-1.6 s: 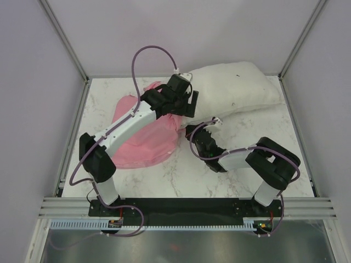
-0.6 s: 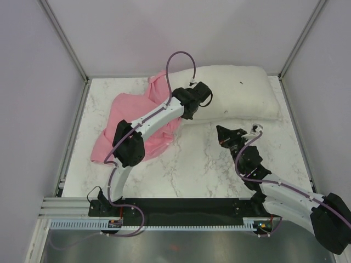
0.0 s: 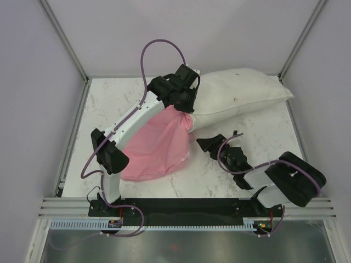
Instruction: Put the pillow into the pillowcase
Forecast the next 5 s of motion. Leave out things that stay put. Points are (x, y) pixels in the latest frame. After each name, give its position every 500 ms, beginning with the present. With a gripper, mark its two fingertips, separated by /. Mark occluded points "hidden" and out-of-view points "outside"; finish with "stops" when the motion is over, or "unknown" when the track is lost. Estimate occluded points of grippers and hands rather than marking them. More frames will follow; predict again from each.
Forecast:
white pillow: (234, 97) (235, 98) (237, 100) (248, 102) (267, 107) (269, 103) (262, 101) (258, 104) (248, 109) (237, 114) (234, 117)
pink pillowcase: (154, 144) (154, 147) (154, 150) (174, 160) (178, 154) (177, 148) (175, 146) (171, 146) (162, 146) (153, 140) (148, 144)
robot's left gripper: (192, 111)/(192, 111) (193, 112)/(193, 112) (191, 121)/(191, 121) (215, 136)/(215, 136) (210, 137)/(210, 137) (199, 117)/(199, 117) (195, 118)/(195, 118) (197, 124)/(197, 124) (192, 125)/(192, 125) (178, 123)/(178, 123) (181, 126)/(181, 126)
robot's right gripper: (197, 139)/(205, 145) (184, 134)/(188, 142) (200, 136)/(200, 136) (234, 142)/(234, 142) (247, 137)/(247, 137) (255, 134)/(255, 134) (257, 126)/(260, 132) (249, 123)/(256, 130) (241, 129)/(247, 138) (219, 138)/(226, 143) (195, 102)/(201, 105)

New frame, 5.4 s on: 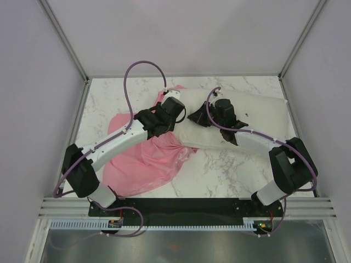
white pillow: (231, 121) (231, 121) (231, 121) (228, 122) (221, 124) (217, 126) (212, 126) (211, 125) (210, 128) (211, 139) (216, 150)
pink pillowcase: (144, 150) (144, 150) (144, 150) (143, 150) (140, 149) (141, 147) (136, 152) (135, 147) (135, 149) (137, 156) (141, 163)
robot's left gripper: (161, 121)/(169, 123) (162, 119)/(166, 120) (162, 118)/(166, 119) (170, 112)/(170, 112) (188, 113)/(188, 113) (194, 106)/(194, 106) (173, 117)/(173, 117) (161, 130)/(162, 130) (146, 121)/(162, 121) (130, 88)/(150, 86) (144, 110)/(162, 110)
robot's right gripper: (190, 117)/(190, 117) (189, 118)/(189, 118) (188, 119)/(188, 119) (181, 123)/(181, 123) (172, 130)/(172, 130) (161, 129)/(161, 129) (167, 140)/(168, 140) (179, 117)/(193, 116) (175, 108)/(188, 103) (180, 134)/(180, 134) (185, 134)/(185, 134)

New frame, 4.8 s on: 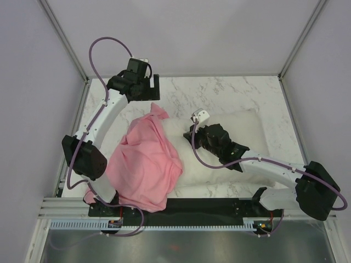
white pillow: (216, 150) (217, 152) (219, 156) (196, 169) (185, 171) (188, 165) (189, 161) (187, 158) (186, 152) (184, 137) (183, 122)
pink pillowcase: (141, 163) (141, 164) (139, 156) (144, 124) (140, 112) (134, 120) (129, 125) (127, 124) (126, 119) (128, 104) (130, 89)
robot's left gripper: (139, 98)/(157, 97) (165, 123)/(165, 123) (187, 118)/(187, 118) (201, 116)/(201, 116) (193, 111)/(205, 114) (168, 89)/(186, 95) (148, 89)/(169, 92) (123, 112)/(143, 109) (115, 128)/(131, 121) (123, 142)/(138, 135) (127, 138)/(140, 130)
robot's right gripper: (185, 134)/(185, 134) (186, 134)/(186, 134) (179, 135)/(179, 135) (168, 128)/(168, 128) (169, 118)/(169, 118) (172, 113)/(178, 110) (180, 123)/(192, 117) (161, 158)/(171, 141) (160, 153)/(161, 152) (163, 110)/(163, 110) (171, 100)/(171, 100)

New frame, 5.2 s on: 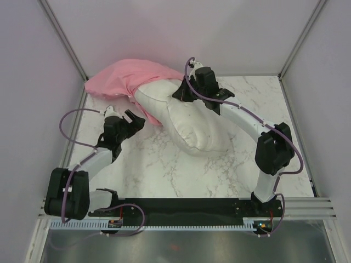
white pillow: (182, 116) (184, 107) (189, 105) (189, 105) (184, 112) (178, 125) (177, 131) (170, 129) (167, 121) (174, 122) (185, 127)
pink pillowcase: (131, 83) (139, 73) (139, 74) (138, 74) (130, 81) (123, 96) (119, 98) (109, 95) (102, 103) (107, 110) (115, 114)
robot's left gripper: (132, 128)/(144, 120) (146, 105)/(157, 98) (150, 108)/(156, 104) (159, 103)/(160, 103) (153, 117)/(153, 117) (150, 133)/(150, 133) (147, 132)/(147, 132) (142, 132)/(142, 132) (159, 131)/(159, 131) (160, 131)/(160, 131) (156, 132)/(156, 132)
robot's right gripper: (175, 95)/(175, 95) (179, 87)/(179, 87) (184, 82)/(184, 82) (185, 81)/(185, 81) (173, 89)/(173, 89) (162, 103)/(174, 94) (141, 116)/(149, 104) (137, 112)/(137, 112) (132, 101)/(132, 101) (140, 105)/(146, 101) (168, 119)/(181, 108)

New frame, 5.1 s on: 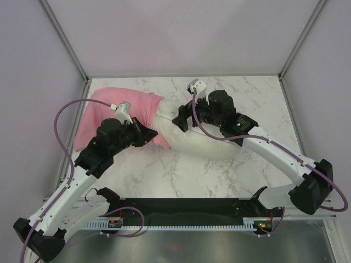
white pillow: (186, 128) (184, 128) (188, 123) (186, 123) (197, 126) (209, 129) (213, 130) (213, 130) (213, 130) (213, 130) (211, 123)
pink pillowcase: (116, 115) (114, 112) (125, 110) (122, 129) (149, 107) (178, 89) (185, 86) (183, 85) (183, 86) (183, 87) (173, 89)
robot's left gripper: (157, 132)/(157, 132) (158, 129)/(158, 129) (186, 102)/(186, 102) (216, 90)/(216, 90) (201, 79)/(201, 79) (197, 83)/(211, 85) (170, 114)/(187, 123) (162, 116)/(178, 124) (158, 107)/(174, 115) (168, 113)/(168, 113) (174, 119)/(174, 119)
robot's right gripper: (173, 120)/(186, 109) (170, 132)/(178, 124) (168, 98)/(168, 98) (165, 96)/(165, 96) (197, 96)/(197, 96) (238, 80)/(251, 89) (227, 97)/(243, 102) (210, 114)/(226, 115) (204, 121)/(220, 120) (190, 139)/(207, 130) (197, 132)/(202, 130)

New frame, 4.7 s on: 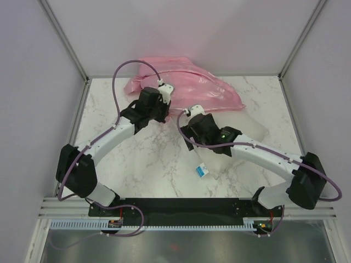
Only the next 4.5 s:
white pillow: (214, 131) (208, 116) (179, 122) (183, 138) (186, 142) (186, 140) (191, 135) (197, 126) (201, 118) (197, 116)
pink pillowcase: (184, 87) (163, 90) (140, 129) (139, 145) (139, 144) (139, 138) (140, 137) (140, 132) (140, 123) (148, 121)
robot's left gripper: (168, 114)/(168, 114) (178, 122)/(178, 122) (197, 104)/(197, 104) (211, 108)/(211, 108) (196, 104)/(196, 104) (196, 102)/(196, 102) (196, 98)/(196, 98) (212, 107)/(212, 107) (198, 87)/(198, 87) (189, 83)/(189, 83)
robot's right gripper: (189, 140)/(207, 132) (195, 121)/(195, 121) (186, 93)/(186, 93) (192, 107)/(192, 107) (196, 120)/(207, 119) (203, 120)/(210, 116) (178, 132)/(178, 132) (162, 124)/(162, 124) (175, 117)/(175, 117) (200, 99)/(216, 99)

